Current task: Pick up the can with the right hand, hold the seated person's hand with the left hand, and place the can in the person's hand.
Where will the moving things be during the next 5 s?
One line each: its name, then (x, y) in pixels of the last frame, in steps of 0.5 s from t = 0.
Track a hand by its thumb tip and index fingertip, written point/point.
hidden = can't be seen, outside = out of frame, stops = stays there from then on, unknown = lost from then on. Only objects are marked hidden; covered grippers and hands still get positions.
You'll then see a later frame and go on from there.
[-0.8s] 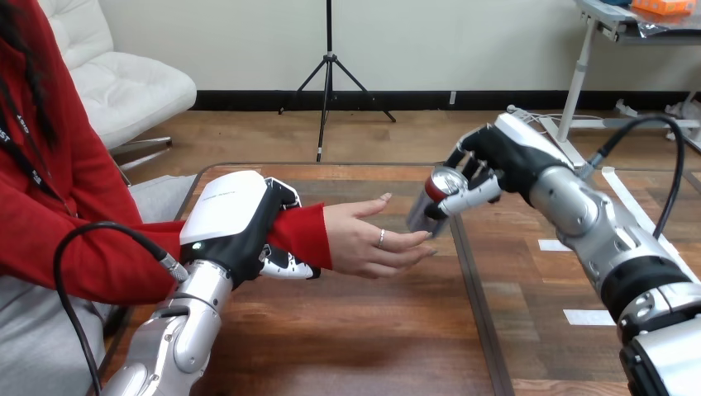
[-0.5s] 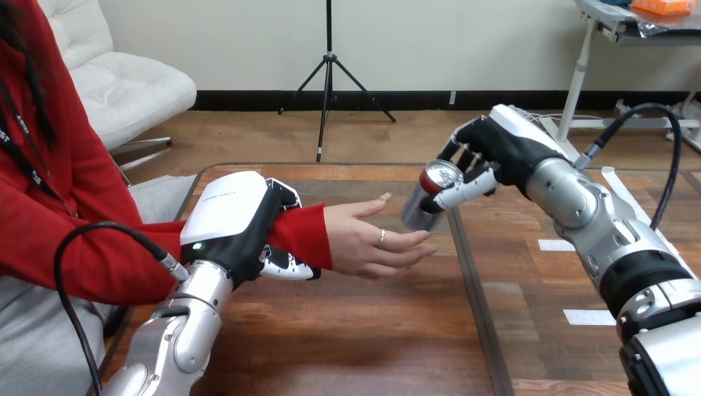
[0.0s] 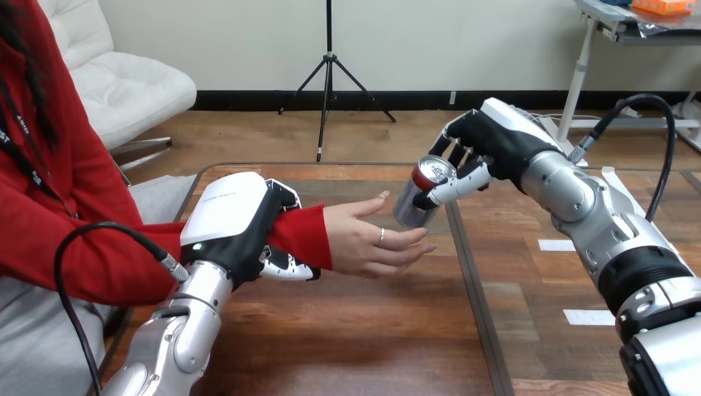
silver and red can: (424, 191) (418, 187) (414, 180) (407, 171) (399, 157) (391, 144) (384, 133) (378, 125) (373, 120) stops
left robot hand: (318, 273)/(299, 212) (314, 275)/(296, 216) (311, 269)/(292, 212) (314, 261)/(295, 203) (315, 253)/(294, 196) (316, 246)/(294, 188) (317, 236)/(294, 180) (317, 227)/(292, 173) (315, 222)/(288, 168) stops
right robot hand: (415, 201)/(427, 160) (410, 197)/(421, 154) (405, 190)/(416, 148) (399, 180)/(410, 138) (391, 170)/(401, 124) (384, 159)/(393, 110) (377, 150)/(385, 100) (370, 142)/(378, 91) (366, 138)/(373, 86) stops
person's hand: (388, 193)/(427, 231) (383, 195)/(421, 230) (372, 185)/(416, 221) (370, 174)/(418, 212) (366, 157)/(416, 192) (361, 140)/(413, 172) (359, 126)/(407, 160) (357, 115)/(400, 150) (354, 112)/(395, 146) stops

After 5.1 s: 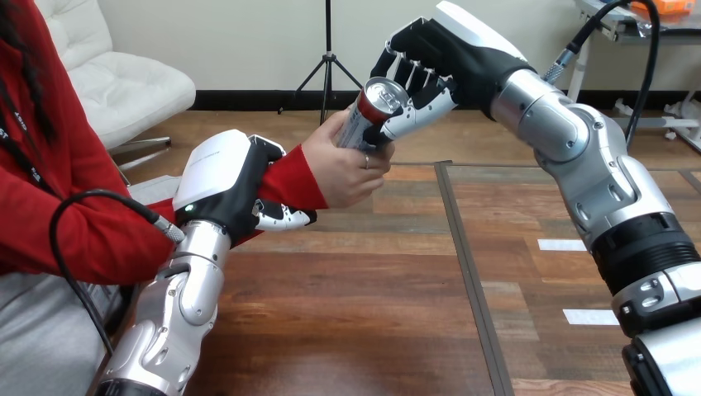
silver and red can: (369, 116) (366, 109) (368, 98) (372, 90) (378, 93) (376, 140) (336, 220) (261, 236) hidden hidden (197, 233)
left robot hand: (314, 217)/(286, 163) (314, 213)/(285, 161) (319, 205)/(288, 151) (351, 180)/(311, 117) (377, 145)/(334, 76) (391, 102)/(353, 12) (390, 95)/(343, 21) (388, 105)/(345, 45) (350, 137)/(337, 76) (322, 193)/(336, 144) (301, 247)/(314, 199)
right robot hand: (365, 135)/(369, 82) (364, 128)/(363, 78) (353, 106)/(354, 70) (342, 84)/(346, 58) (336, 59)/(338, 41) (340, 40)/(331, 14) (349, 46)/(336, 14) (367, 71)/(345, 39) (408, 91)/(381, 29) (456, 150)/(434, 66) (498, 230)/(474, 145)
person's hand: (350, 109)/(392, 143) (345, 104)/(389, 137) (344, 94)/(393, 127) (345, 90)/(399, 115) (350, 86)/(404, 113) (348, 121)/(397, 152) (323, 193)/(351, 242) (241, 219)/(278, 255) (185, 232)/(215, 261) (171, 241)/(203, 263) (171, 241)/(214, 258)

